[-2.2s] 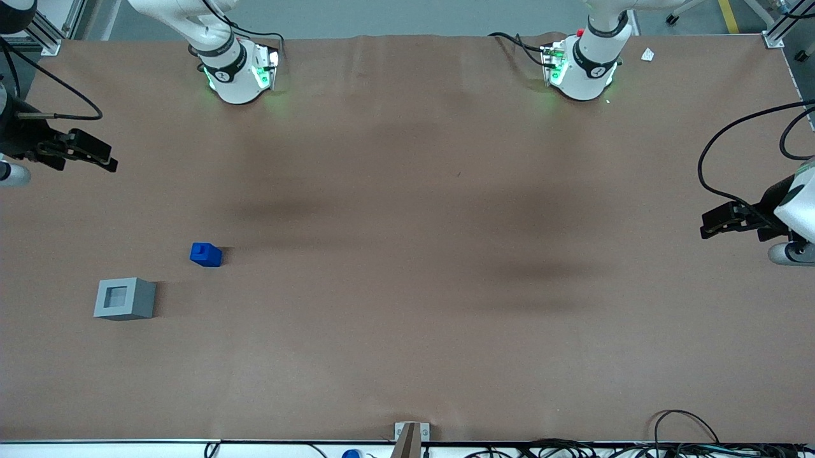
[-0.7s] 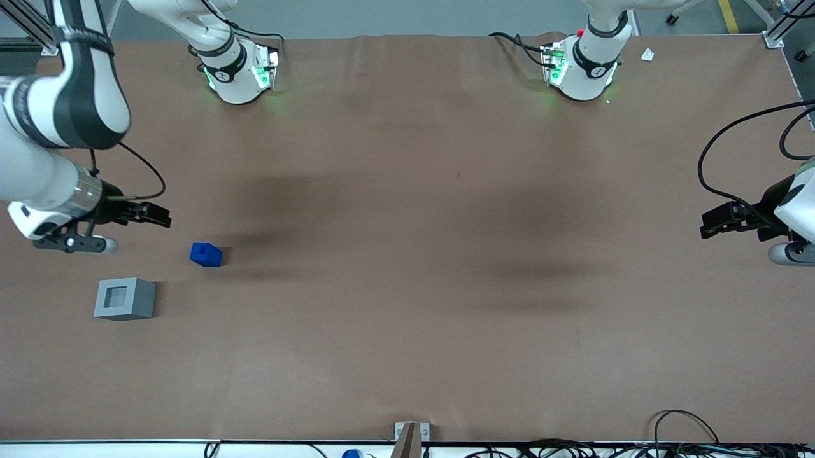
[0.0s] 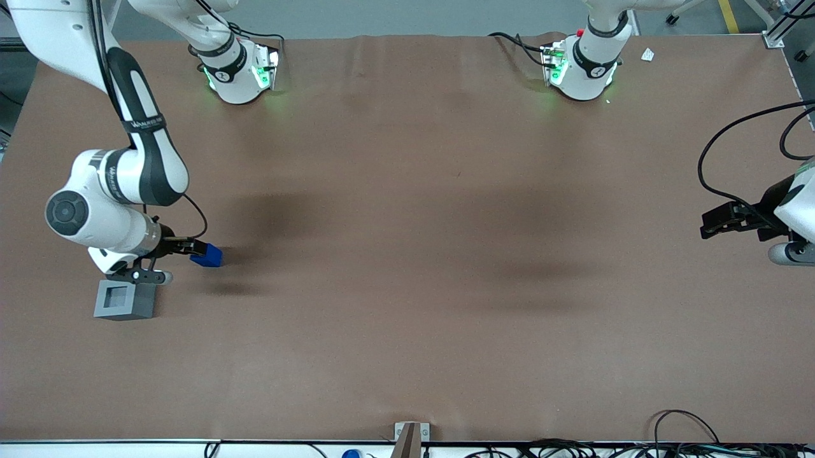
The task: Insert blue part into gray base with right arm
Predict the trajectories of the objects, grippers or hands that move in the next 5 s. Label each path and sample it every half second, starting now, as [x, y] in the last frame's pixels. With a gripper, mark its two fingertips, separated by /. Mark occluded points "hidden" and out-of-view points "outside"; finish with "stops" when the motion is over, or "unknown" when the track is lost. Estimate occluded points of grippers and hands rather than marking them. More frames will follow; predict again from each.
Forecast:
blue block part: [206, 254] [206, 254] [205, 255] [186, 259] [142, 264] [104, 270] [93, 284] [95, 290] [101, 292] stops
gripper: [174, 251]/[204, 252] [185, 253]/[213, 255] [193, 253]/[210, 254] [183, 255]/[201, 257] [124, 262]/[145, 264] [86, 269]/[107, 269] [78, 284]/[99, 284] [80, 290]/[101, 289] [86, 292]/[107, 292] stops

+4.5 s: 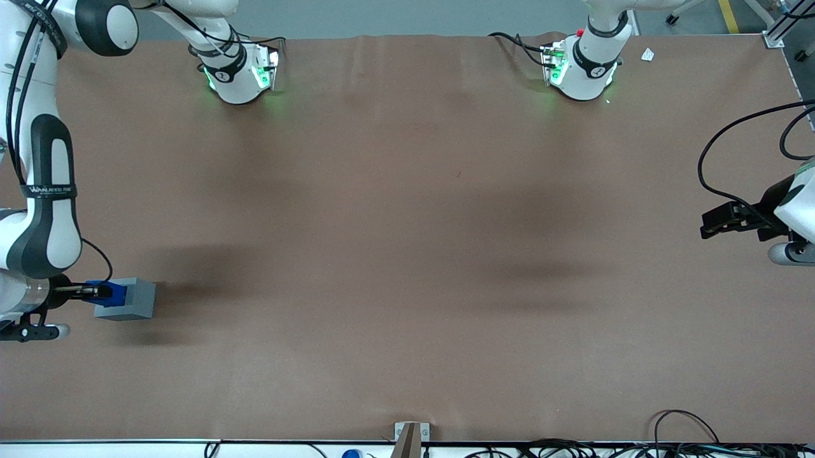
gripper: [90, 293]/[110, 293] [91, 293]/[111, 293] [92, 293]/[112, 293] [93, 294]/[113, 293] [91, 296]/[112, 295] [91, 296]/[111, 296] [91, 296]/[112, 296] [92, 293]/[112, 293] [94, 293]/[114, 292] [84, 292]/[121, 291] [74, 266]/[115, 266]

